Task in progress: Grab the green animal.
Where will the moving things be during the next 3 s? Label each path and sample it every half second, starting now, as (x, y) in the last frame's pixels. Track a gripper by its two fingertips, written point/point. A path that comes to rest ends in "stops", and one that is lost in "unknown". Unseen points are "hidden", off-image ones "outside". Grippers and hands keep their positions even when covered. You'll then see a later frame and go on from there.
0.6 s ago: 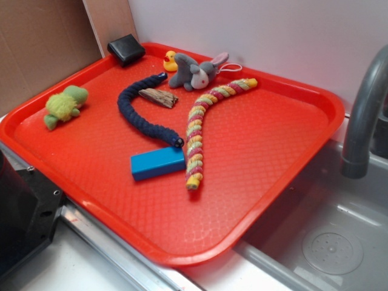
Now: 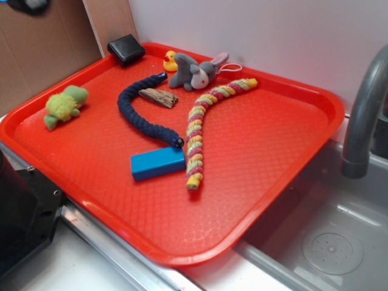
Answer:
green plush turtle: (65, 106) (65, 106) (65, 106) (65, 106) (69, 92) (79, 46) (95, 2)
black robot gripper: outside outside outside (42, 99)/(75, 107) (51, 99)/(77, 107) (60, 53)/(87, 65) (76, 8)/(105, 22)

